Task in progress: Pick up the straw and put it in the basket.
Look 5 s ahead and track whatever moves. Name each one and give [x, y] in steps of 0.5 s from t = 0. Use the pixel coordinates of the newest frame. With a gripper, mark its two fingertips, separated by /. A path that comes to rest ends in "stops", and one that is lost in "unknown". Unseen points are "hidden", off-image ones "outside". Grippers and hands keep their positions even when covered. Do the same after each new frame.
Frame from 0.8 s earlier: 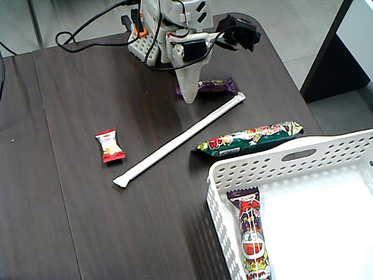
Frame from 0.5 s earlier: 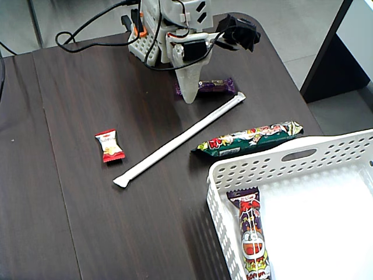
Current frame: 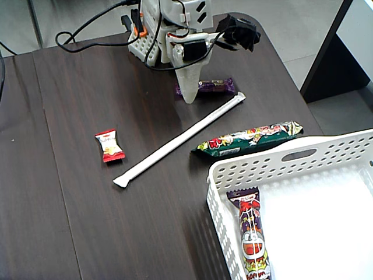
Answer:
white robot gripper: [188, 101]/[189, 103] [188, 101]/[189, 103] [188, 101]/[189, 103] [189, 98]/[190, 100] [184, 100]/[187, 102] [173, 124]/[177, 127] [166, 148]/[175, 157] [159, 147]/[175, 165] [149, 144]/[163, 161] [146, 152]/[157, 167] [143, 163]/[149, 173]

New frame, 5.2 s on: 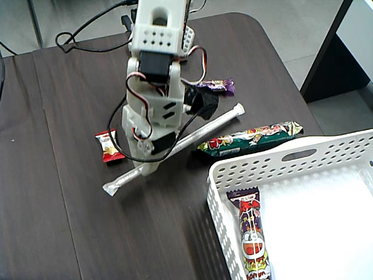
white paper-wrapped straw: [174, 149] [221, 94] [283, 106] [322, 132] [330, 164] [331, 193] [338, 234] [339, 241] stops
white robot gripper: [142, 167]/[145, 174] [180, 107]/[182, 112] [240, 118]/[242, 124] [285, 150]/[287, 155] [297, 184]/[300, 189] [295, 199]/[302, 202] [292, 206]/[305, 203] [284, 190]/[291, 191] [236, 128]/[242, 130] [206, 105]/[211, 107] [193, 103]/[195, 105]

